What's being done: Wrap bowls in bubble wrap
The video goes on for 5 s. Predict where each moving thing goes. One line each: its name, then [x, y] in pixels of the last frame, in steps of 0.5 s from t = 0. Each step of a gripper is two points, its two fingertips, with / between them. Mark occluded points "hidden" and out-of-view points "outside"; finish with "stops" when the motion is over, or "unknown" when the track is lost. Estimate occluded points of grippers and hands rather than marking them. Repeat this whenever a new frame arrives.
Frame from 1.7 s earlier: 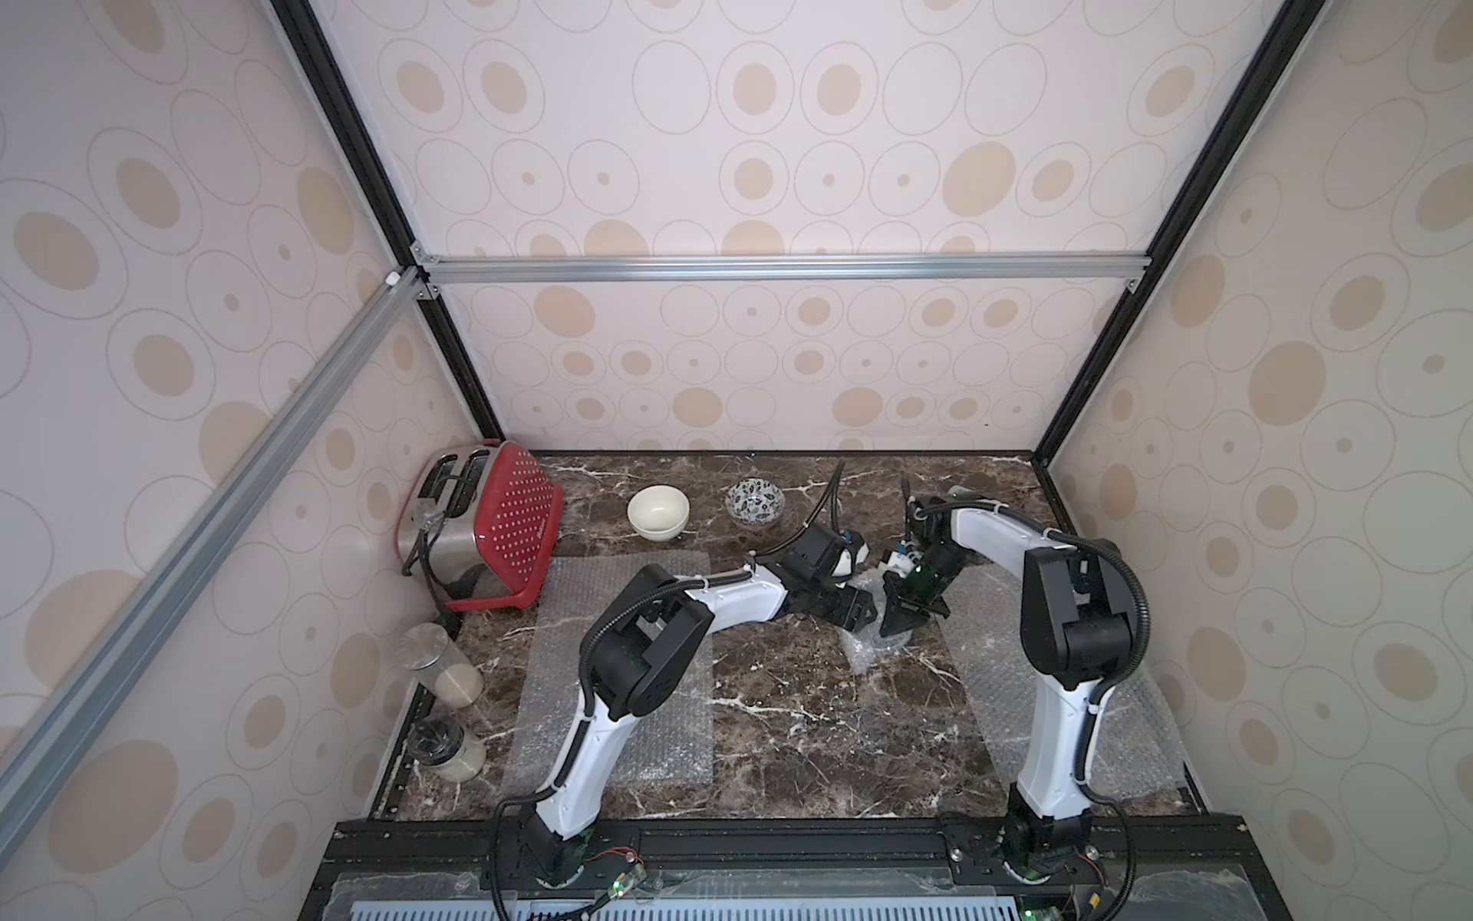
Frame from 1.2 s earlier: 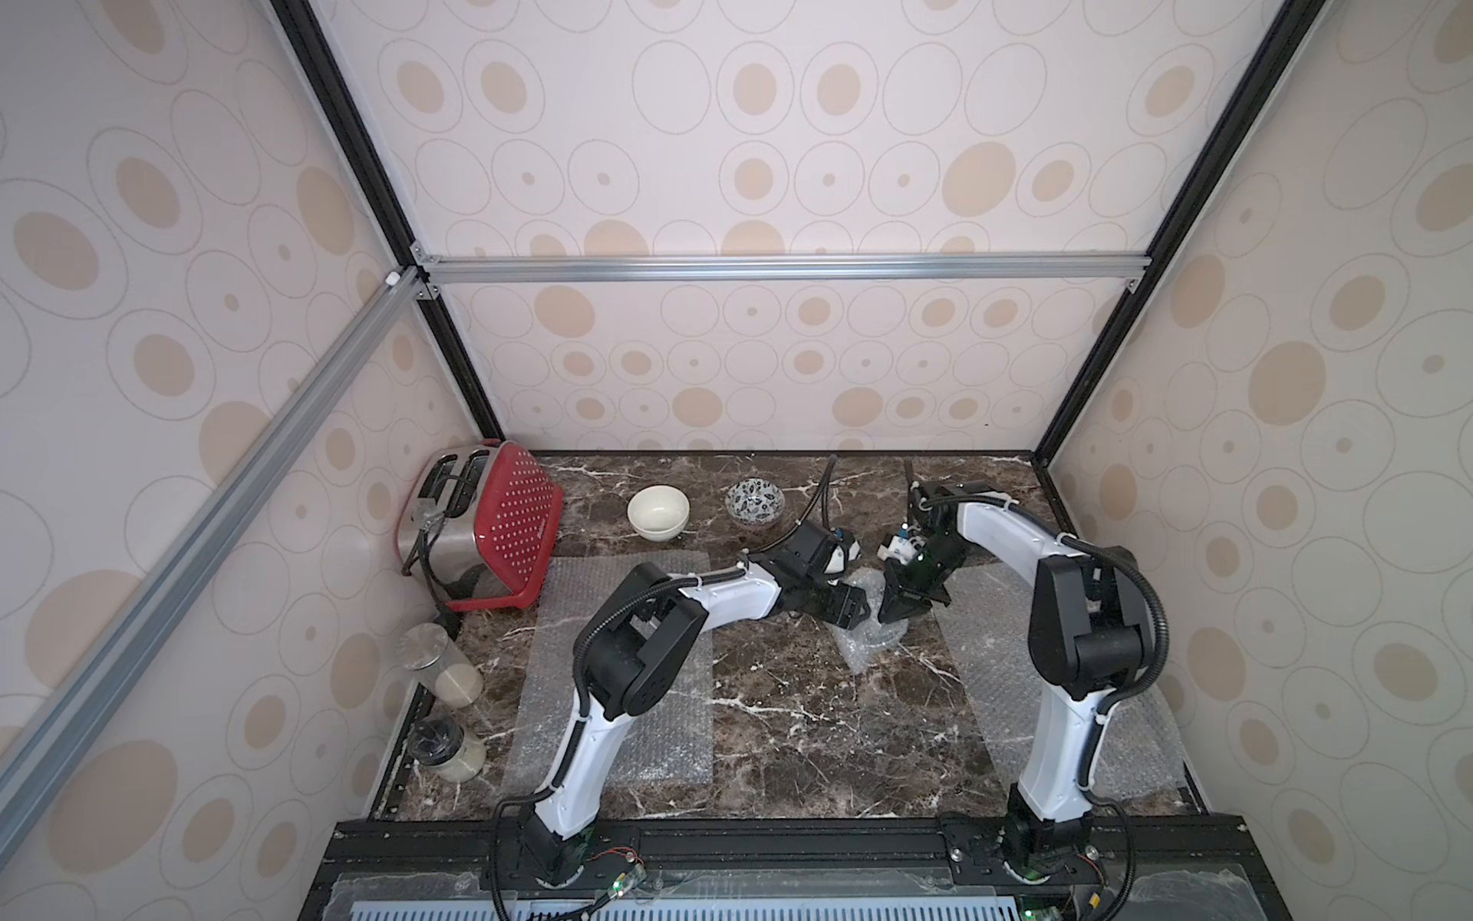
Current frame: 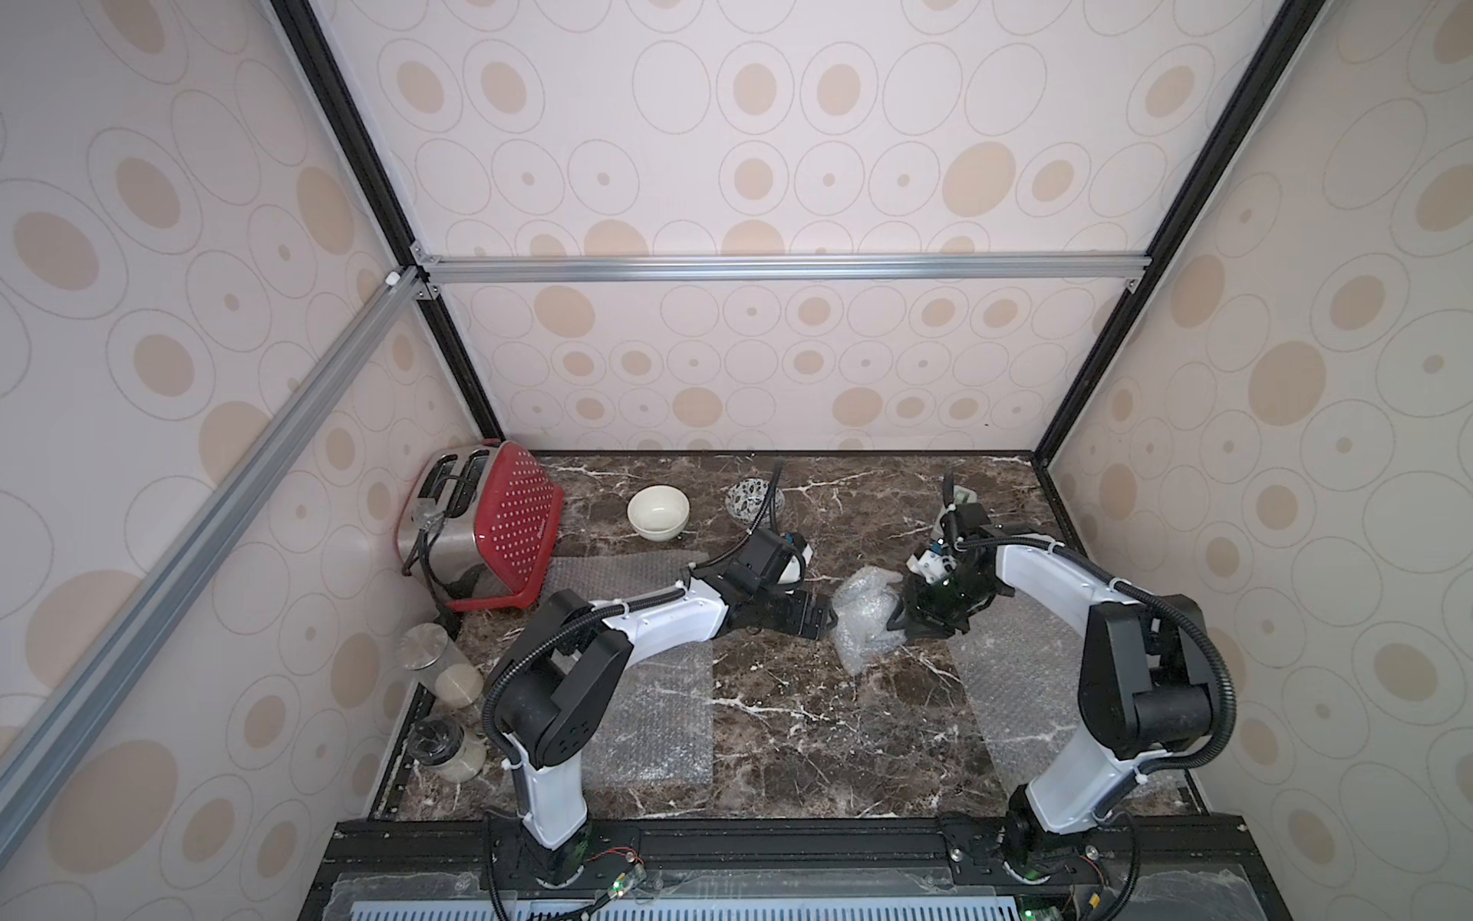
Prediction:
bubble-wrapped bowl bundle: [868, 617] [868, 613] [870, 612] [868, 612] [863, 589] [862, 542] [868, 520] stops
robot's left gripper: [788, 610]/[834, 620] [804, 623]/[847, 623] [817, 624]/[855, 620] [810, 612]/[851, 608] [774, 601]/[819, 594] [755, 601]/[802, 595] [703, 607]/[750, 596] [647, 635]/[693, 613] [617, 646]/[659, 616] [629, 648]/[669, 618] [630, 650]/[670, 620]
robot's right gripper: [888, 627]/[905, 635] [899, 608]/[914, 617] [898, 643]/[909, 652] [867, 673]/[876, 678] [849, 638]/[859, 644] [850, 574]/[859, 581] [858, 554]/[868, 561] [781, 578]/[795, 580] [699, 639]/[716, 638] [692, 623]/[708, 625] [710, 625]/[711, 625]

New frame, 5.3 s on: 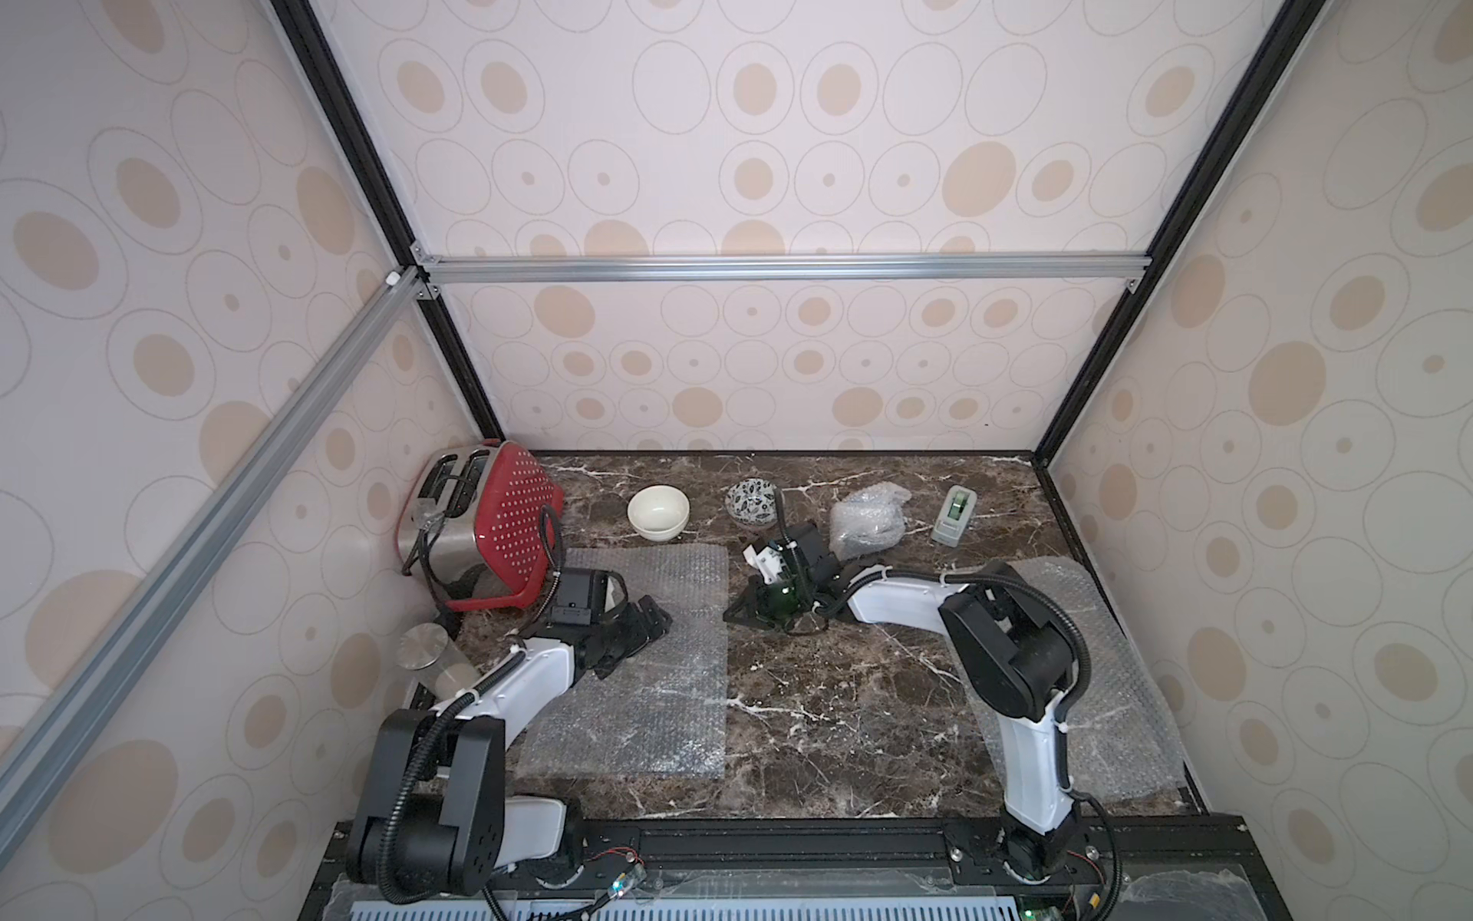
bubble wrap sheet: [631, 659] [631, 659] [631, 659] [655, 656] [702, 650] [754, 677] [764, 684] stops
patterned bowl: [753, 502] [753, 502] [753, 502] [753, 502] [753, 502] [753, 502] [753, 502] [753, 503] [753, 503] [753, 504] [757, 540]
robot's right gripper: [725, 617]/[726, 617] [801, 615]/[802, 616] [733, 638]/[749, 642] [694, 626]/[705, 634] [744, 618]/[745, 618] [813, 636]/[818, 639] [818, 583]/[835, 587] [781, 506]/[797, 509] [777, 507]/[787, 509] [774, 512]/[776, 513] [785, 504]/[787, 504]

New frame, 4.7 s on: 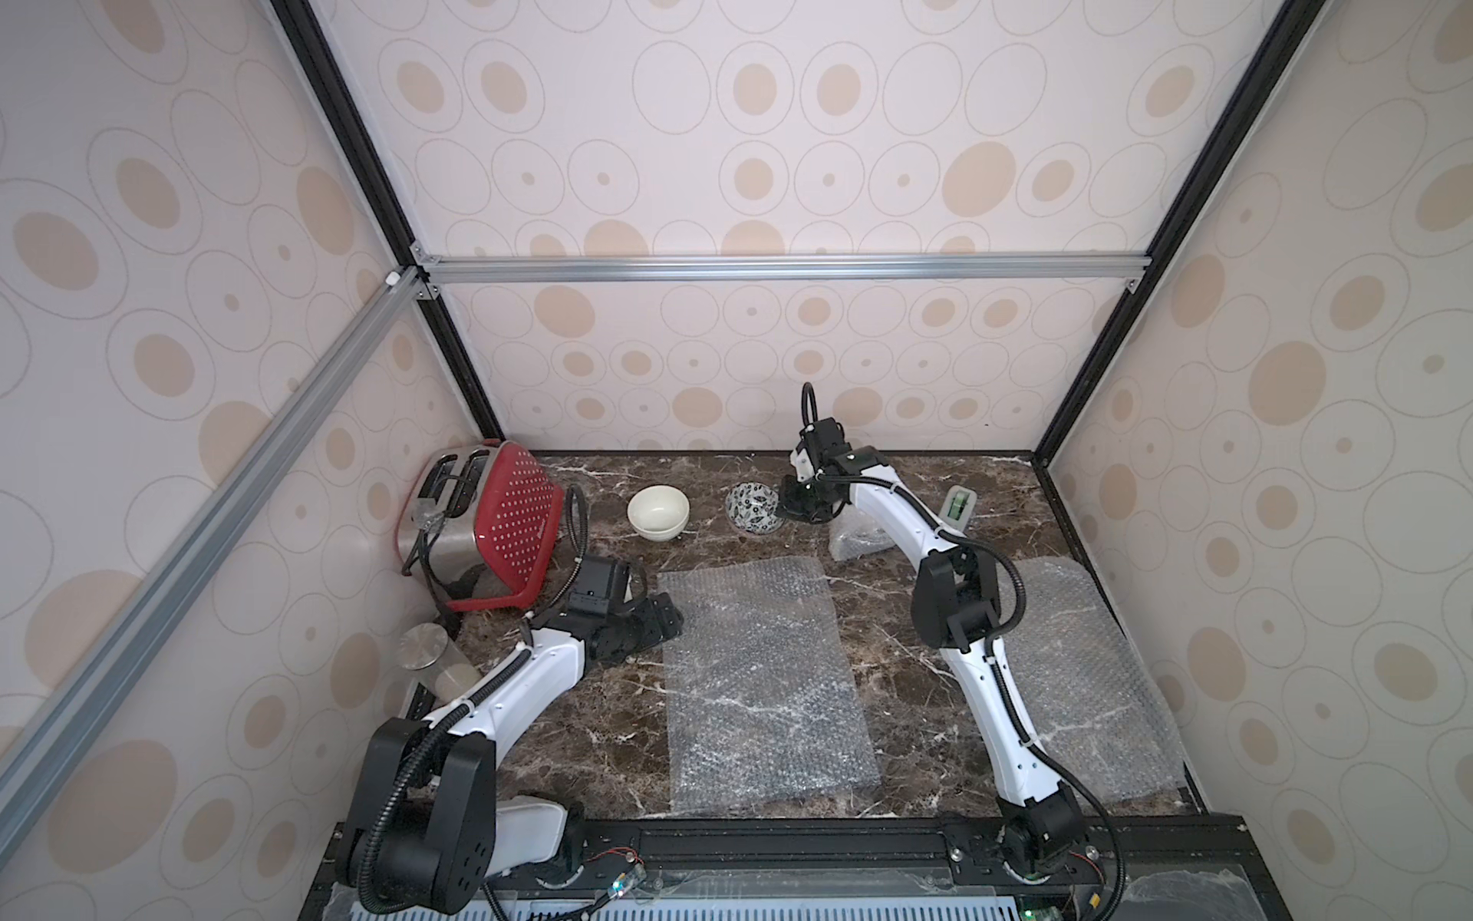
patterned bowl: [755, 507] [758, 569] [762, 631] [755, 646] stops
robot's left gripper: [636, 641]/[682, 620] [637, 636]/[683, 615] [643, 629]/[688, 609] [643, 628]/[688, 608] [657, 635]/[700, 619] [665, 650]/[708, 635] [674, 654]/[717, 641] [683, 664]/[723, 653] [696, 664]/[736, 655] [694, 660]/[735, 652] [686, 641]/[728, 631]
robot's right gripper: [777, 512]/[778, 513] [785, 555]/[787, 554] [791, 626]/[793, 625] [774, 633]/[791, 629] [818, 574]/[837, 574] [805, 563]/[829, 564] [801, 563]/[818, 566] [805, 565]/[813, 566] [797, 564]/[800, 564] [774, 605]/[778, 605] [765, 645]/[769, 644]

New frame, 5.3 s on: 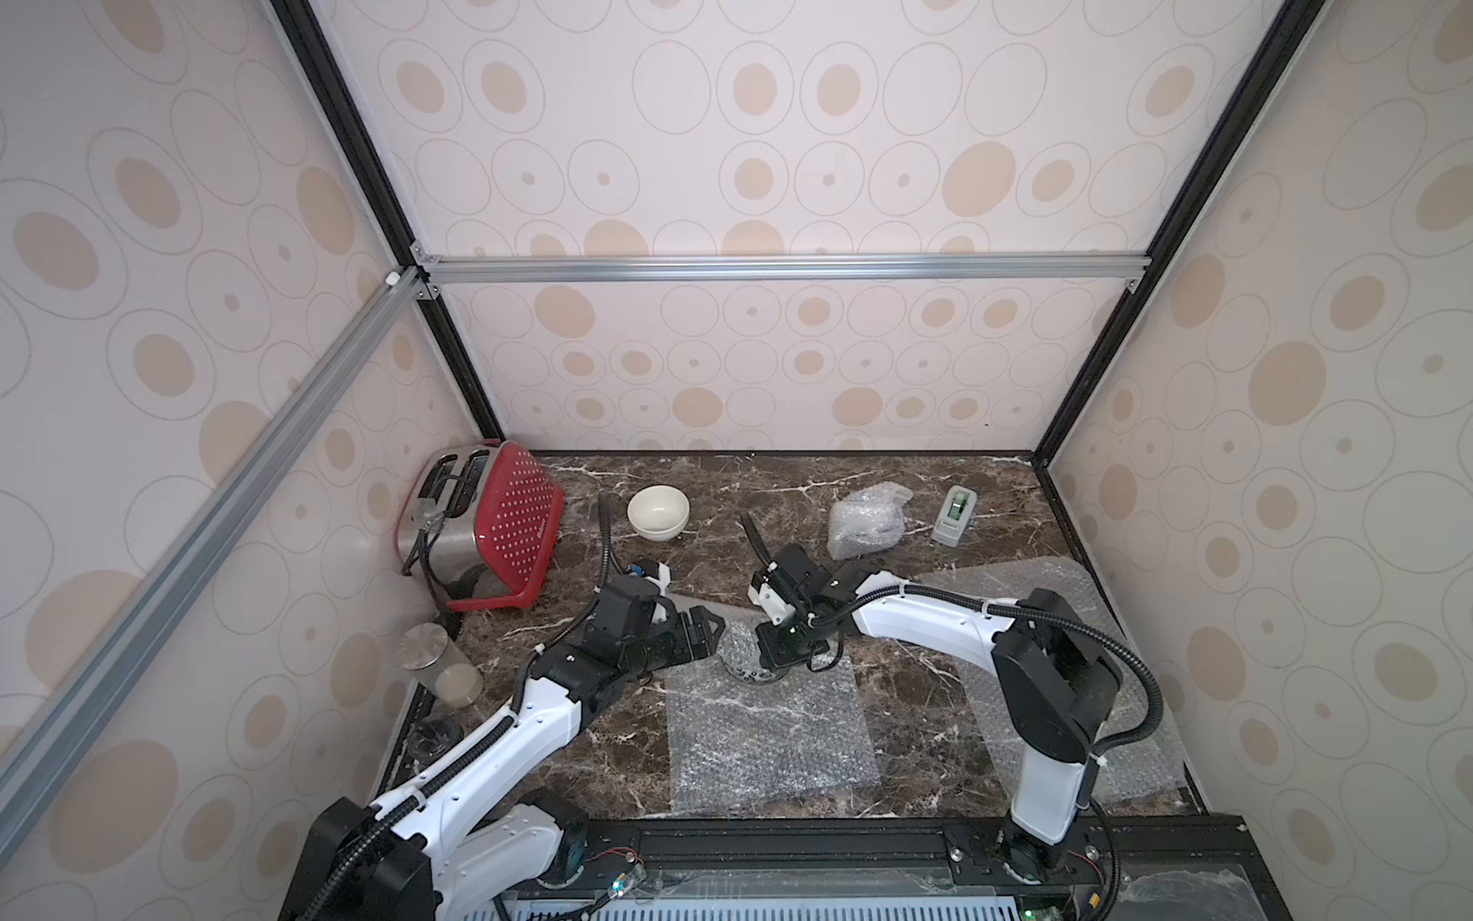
bubble wrap sheet: [766, 707] [766, 707] [766, 707] [766, 707] [766, 707] [768, 697] [776, 682] stops
patterned bowl: [755, 647] [757, 647] [758, 647] [759, 647] [758, 646] [759, 636] [774, 624] stops
robot's left gripper: [681, 637]/[724, 625] [695, 663]/[740, 652] [697, 666]/[743, 656] [697, 666]/[743, 656] [697, 666]/[742, 656] [692, 663]/[738, 653] [653, 627]/[703, 610] [665, 582]/[701, 563] [683, 574]/[695, 568] [688, 571]/[689, 571] [755, 596]/[756, 596]
robot's right gripper: [763, 664]/[767, 662] [762, 663]/[766, 662] [748, 666]/[767, 660] [776, 599]/[796, 595] [768, 633]/[786, 625] [778, 629]/[782, 627] [799, 615]/[803, 614] stops

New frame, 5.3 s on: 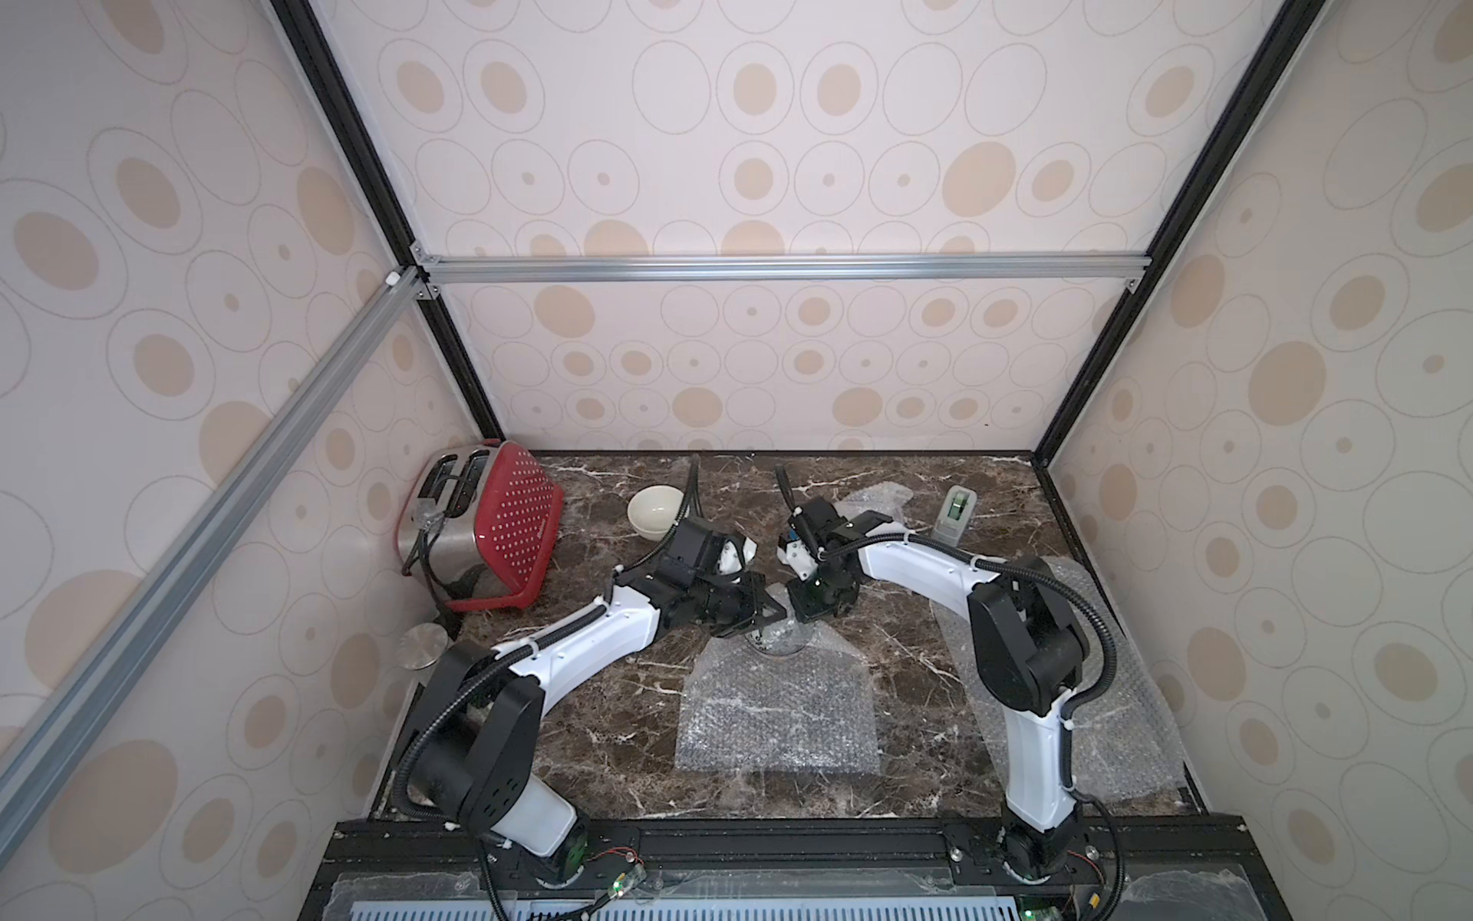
robot's left gripper: [786, 617]/[787, 616] [801, 643]/[802, 643] [800, 647]/[802, 646] [800, 646]/[802, 646] [797, 647]/[799, 646] [772, 633]/[789, 627] [681, 642]/[706, 628] [642, 689]/[673, 673] [680, 676]/[696, 665] [693, 668]/[694, 667] [707, 629]/[708, 628]

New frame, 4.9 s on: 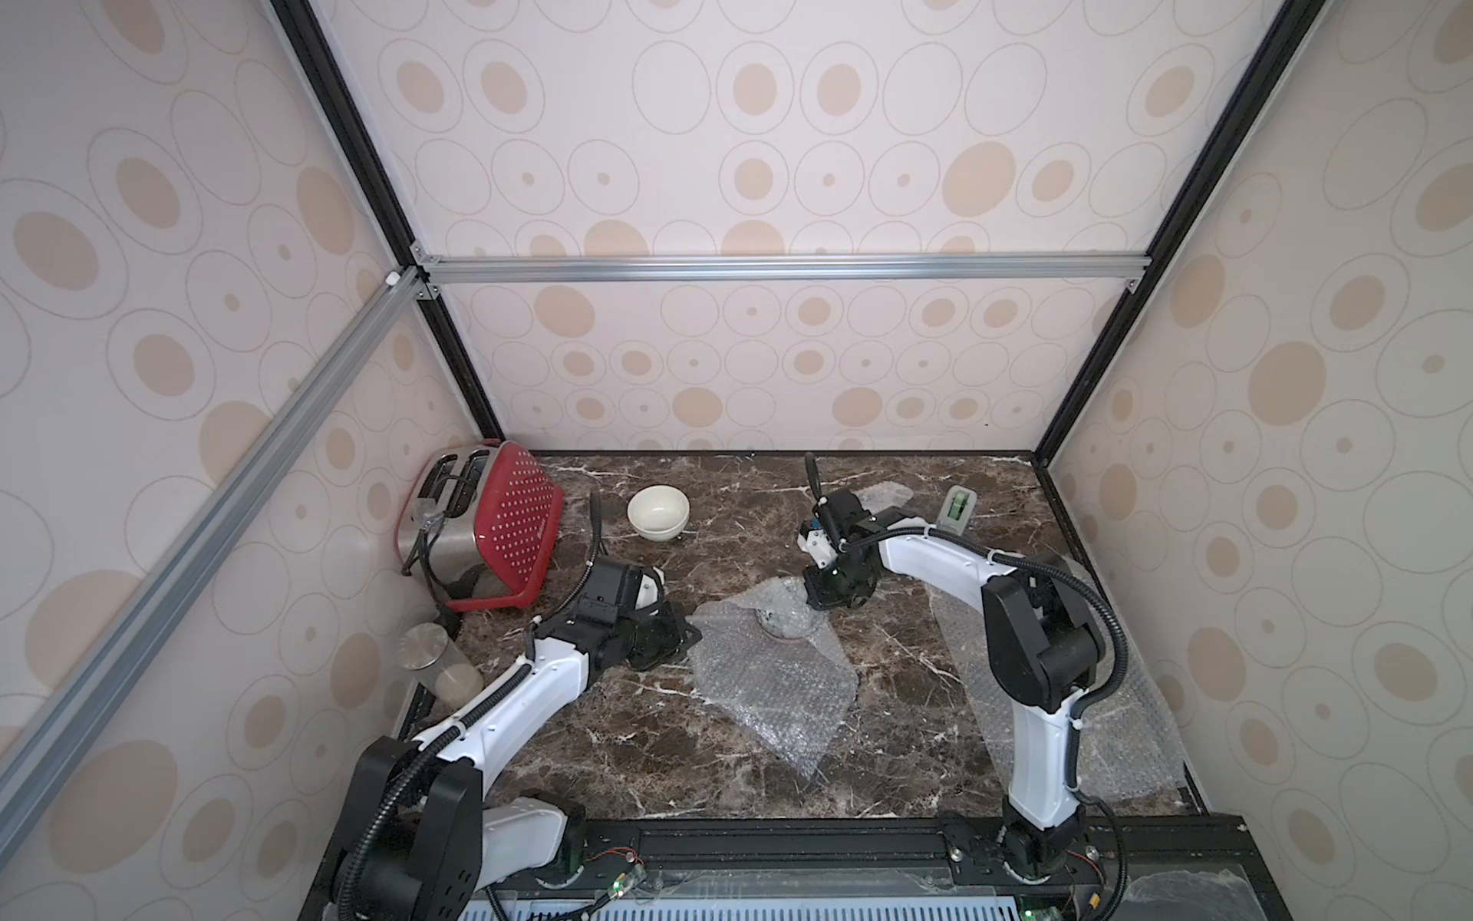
bubble wrap sheet: [776, 665] [785, 661] [801, 652] [810, 650] [817, 647] [821, 643] [825, 639] [829, 637] [835, 635] stops
robot's left gripper: [699, 637]/[700, 636] [733, 608]/[735, 607] [779, 592]/[780, 591] [803, 604]/[806, 603] [805, 611]/[809, 610] [811, 607]/[815, 605] stops
robot's right gripper: [812, 605]/[816, 604] [807, 607]/[813, 605] [807, 606]/[812, 605] [806, 606]/[811, 605] [809, 605]/[814, 604] [814, 594]/[839, 589] [810, 612]/[830, 606] [814, 625]/[815, 625] [843, 607]/[844, 607] [854, 613]/[858, 613] [835, 600]/[873, 598]

